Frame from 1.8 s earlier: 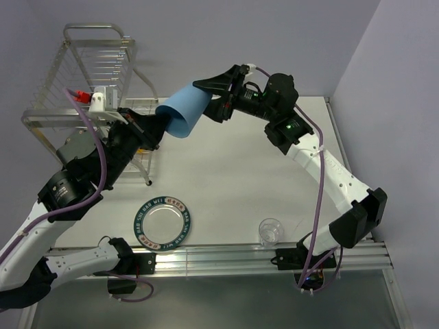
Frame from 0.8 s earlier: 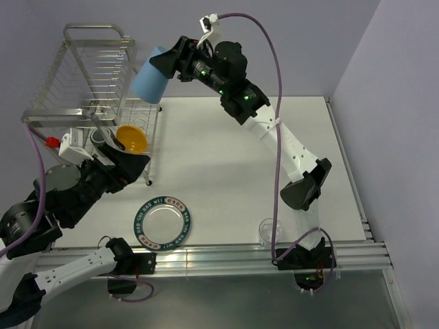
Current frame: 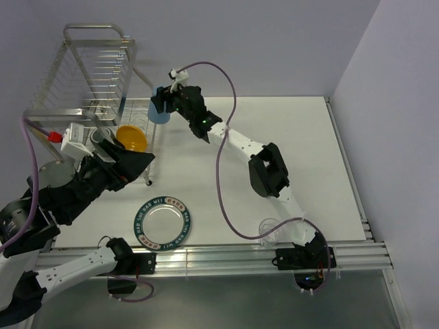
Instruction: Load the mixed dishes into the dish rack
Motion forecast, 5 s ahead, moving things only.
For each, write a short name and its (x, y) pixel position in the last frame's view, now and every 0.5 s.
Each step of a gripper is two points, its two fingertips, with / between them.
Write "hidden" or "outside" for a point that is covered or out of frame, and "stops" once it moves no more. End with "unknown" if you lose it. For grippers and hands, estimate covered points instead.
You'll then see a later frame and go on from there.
blue plastic cup: (160, 106) (146, 108) (141, 112) (142, 114) (143, 114) (143, 114) (143, 114) (143, 116) (141, 117) (139, 116) (138, 115)
robot's left gripper: (138, 164)/(153, 154) (138, 170)/(152, 161) (136, 172)/(149, 162) (133, 173)/(145, 163) stops
robot's right gripper: (151, 99)/(166, 92) (138, 104)/(152, 96) (133, 107)/(146, 99) (134, 111)/(148, 103) (135, 113)/(148, 104) (135, 113)/(148, 104) (135, 113)/(148, 104) (135, 114)/(150, 106) (135, 115)/(150, 107) (133, 124)/(152, 114) (136, 126)/(155, 116)

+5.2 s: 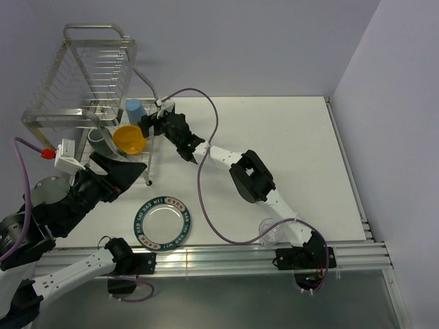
clear drinking glass: (270, 232) (270, 232) (270, 232) (270, 232) (270, 232) (269, 232) (262, 228) (236, 188) (196, 120) (180, 105) (174, 102)
robot's left gripper: (132, 174)/(145, 164) (147, 172)/(163, 161) (193, 174)/(214, 171) (219, 185)/(236, 187) (242, 213)/(256, 220) (250, 222)/(264, 230) (256, 229)/(257, 230) (230, 181)/(231, 182) (182, 114)/(183, 115) (164, 102)/(165, 102) (159, 102)/(160, 102)
robot's right gripper: (139, 122)/(157, 113) (159, 106)/(181, 102) (263, 94)/(287, 104) (280, 151)/(305, 160) (289, 147)/(314, 157) (295, 149)/(321, 160) (297, 150)/(322, 161) (270, 123)/(293, 134) (237, 111)/(237, 136) (211, 90)/(207, 118) (196, 78)/(196, 105)

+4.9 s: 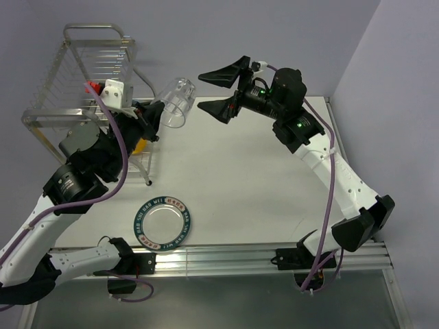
clear drinking glass: (175, 102) (174, 103) (173, 102) (162, 89) (137, 79) (117, 86) (106, 86) (108, 81) (122, 71) (156, 73) (190, 117)
robot's left gripper: (161, 102)/(161, 102) (159, 102)/(159, 102) (160, 103)/(161, 104) (103, 111)/(131, 106) (65, 132)/(85, 117) (59, 137)/(66, 125) (80, 141)/(88, 132) (80, 144)/(86, 135) (74, 143)/(79, 134) (104, 118)/(116, 105) (135, 123)/(151, 122)
robot's right gripper: (199, 77)/(198, 104) (186, 82)/(188, 108) (175, 85)/(177, 105) (164, 56)/(172, 71) (131, 73)/(148, 71) (101, 78)/(119, 64) (87, 97)/(103, 78) (81, 88)/(99, 67) (85, 84)/(104, 66) (145, 70)/(164, 53) (181, 116)/(199, 102)

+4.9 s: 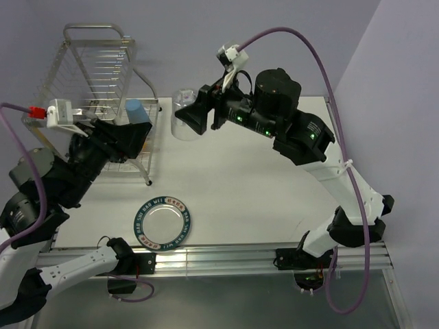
clear drinking glass: (187, 114) (221, 135) (229, 140) (212, 143) (213, 141) (213, 139) (211, 131) (200, 113) (203, 112) (206, 121) (211, 123)
robot's left gripper: (134, 124)/(151, 122) (183, 139)/(196, 152) (182, 151)/(191, 170) (185, 141)/(199, 159) (184, 137)/(200, 155) (193, 135)/(203, 144) (200, 127)/(201, 128) (185, 114)/(186, 114) (198, 116)/(199, 116) (195, 123)/(197, 123) (195, 124)/(196, 124)
robot's right gripper: (176, 111)/(194, 97) (210, 128)/(228, 118) (226, 125)/(239, 132) (214, 126)/(217, 146) (216, 119)/(215, 141) (215, 123)/(216, 144) (217, 115)/(218, 135) (225, 110)/(237, 128) (206, 121)/(220, 121) (208, 128)/(224, 124) (217, 124)/(220, 123)

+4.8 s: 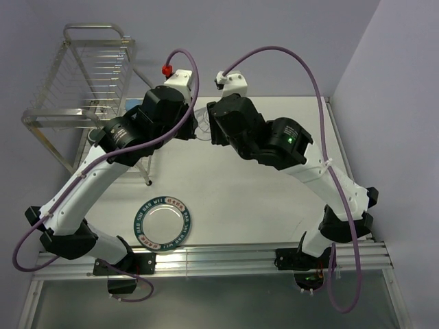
clear drinking glass: (206, 121) (221, 128) (236, 135) (241, 130) (242, 124) (236, 124) (230, 122) (227, 118) (205, 94) (124, 51) (84, 57)
robot's left gripper: (195, 123)/(196, 123) (186, 125)/(211, 128) (190, 110)/(211, 107) (201, 119)/(213, 102) (210, 131)/(215, 109) (214, 125)/(214, 101) (215, 126)/(216, 104) (215, 125)/(216, 108) (202, 104)/(206, 89) (108, 59)/(113, 42) (63, 61)/(70, 41)
robot's right gripper: (212, 126)/(226, 122) (227, 123)/(228, 123) (255, 136)/(256, 137) (241, 140)/(241, 141) (242, 129)/(241, 130) (233, 131)/(233, 131) (228, 129)/(228, 129) (226, 127)/(225, 127) (237, 112)/(230, 125) (239, 124)/(246, 137) (237, 148)/(247, 160)

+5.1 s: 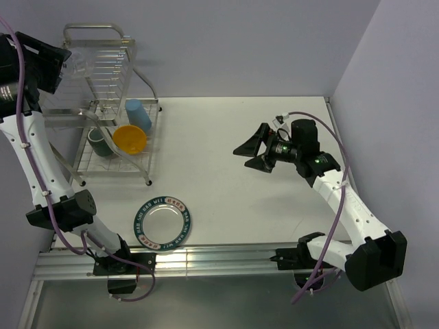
clear drinking glass: (77, 64) (70, 68) (72, 72) (76, 79) (78, 81) (82, 83) (88, 94) (91, 101) stops
robot's left gripper: (61, 73)/(67, 52) (58, 83)/(55, 59) (66, 85)/(61, 61) (72, 91)/(70, 68) (74, 91)/(73, 68) (77, 94)/(75, 64) (77, 93)/(76, 62) (79, 87)/(76, 57) (77, 91)/(77, 61) (61, 86)/(68, 58) (53, 64)/(67, 43)
robot's right gripper: (234, 152)/(245, 163) (227, 159)/(238, 171) (226, 157)/(237, 168) (226, 157)/(237, 168) (226, 156)/(236, 168) (225, 157)/(236, 169) (225, 157)/(236, 169) (225, 157)/(236, 169) (225, 149)/(238, 158) (226, 152)/(239, 162) (228, 163)/(243, 172)

